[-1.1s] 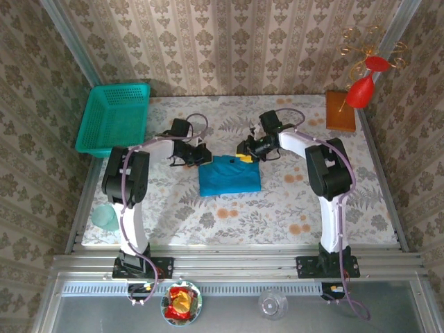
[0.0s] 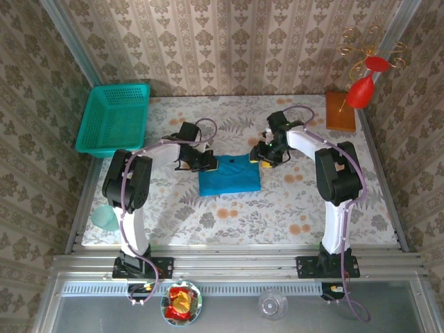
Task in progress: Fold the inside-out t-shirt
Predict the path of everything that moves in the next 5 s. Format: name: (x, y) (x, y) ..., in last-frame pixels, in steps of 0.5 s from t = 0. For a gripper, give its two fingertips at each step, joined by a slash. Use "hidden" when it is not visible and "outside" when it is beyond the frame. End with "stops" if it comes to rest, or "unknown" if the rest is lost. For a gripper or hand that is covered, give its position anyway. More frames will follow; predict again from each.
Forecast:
blue t-shirt: (230, 176) (230, 176) (229, 175) (229, 175) (260, 170) (297, 161) (329, 151) (336, 148) stops
red wine glass: (365, 84) (365, 84) (365, 84) (365, 84) (365, 84) (365, 83) (366, 83) (368, 80) (373, 79) (366, 78) (361, 81)
robot's left gripper: (216, 168)/(217, 168) (215, 172)/(215, 172) (215, 172)/(215, 172) (211, 170)/(214, 169) (197, 168)/(200, 167) (195, 173)/(198, 172) (193, 176)/(196, 175) (193, 176)/(196, 175) (192, 176)/(195, 175) stops
robot's right gripper: (253, 162)/(262, 165) (249, 164)/(259, 168) (244, 164)/(252, 168) (251, 166)/(251, 166) (282, 163)/(283, 163) (336, 150)/(337, 150) (350, 140)/(351, 140) (352, 140)/(362, 139) (360, 131)/(374, 131) (367, 136)/(370, 136) (365, 145)/(368, 145)

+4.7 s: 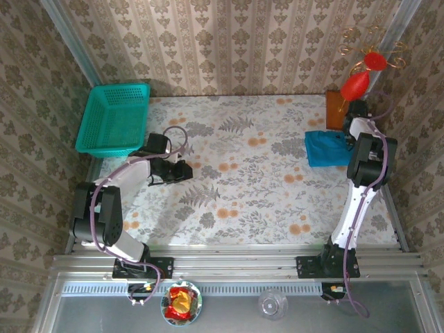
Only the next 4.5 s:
robot's left gripper: (190, 177)/(193, 176) (184, 176)/(189, 175) (170, 172)/(181, 169) (152, 175)/(169, 169) (153, 175)/(170, 169) (149, 176)/(170, 168) (132, 165)/(157, 161) (136, 155)/(160, 156) stops
robot's right gripper: (364, 143)/(367, 143) (366, 148)/(370, 149) (346, 155)/(354, 157) (329, 164)/(352, 174) (334, 160)/(356, 171) (340, 157)/(361, 169) (313, 160)/(337, 167) (298, 156)/(321, 157) stops

